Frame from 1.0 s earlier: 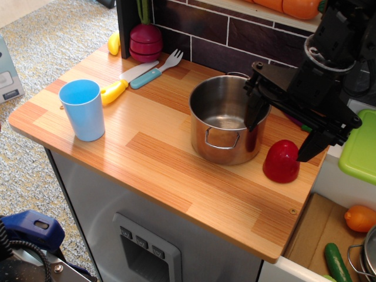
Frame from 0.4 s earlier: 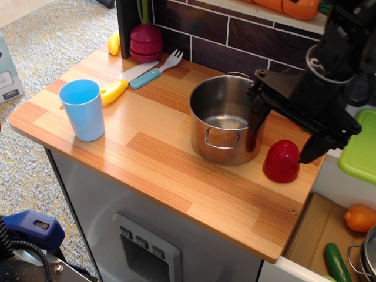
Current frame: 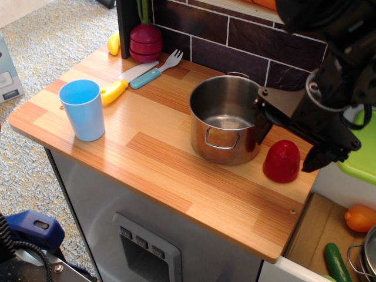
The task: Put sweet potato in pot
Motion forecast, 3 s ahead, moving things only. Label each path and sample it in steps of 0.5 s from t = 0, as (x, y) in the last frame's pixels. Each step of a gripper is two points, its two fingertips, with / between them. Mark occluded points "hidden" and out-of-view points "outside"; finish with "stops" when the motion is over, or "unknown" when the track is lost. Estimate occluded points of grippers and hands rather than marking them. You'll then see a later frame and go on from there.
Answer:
red toy sweet potato: (281, 162) (282, 162) (288, 164) (293, 165) (275, 155) (244, 134) (212, 113)
black robot gripper: (258, 144)/(303, 171) (262, 152)/(303, 177) (267, 163)/(307, 184) (271, 166)/(307, 183) (254, 148)/(290, 170) (226, 107)/(262, 134) (197, 66)/(234, 98)

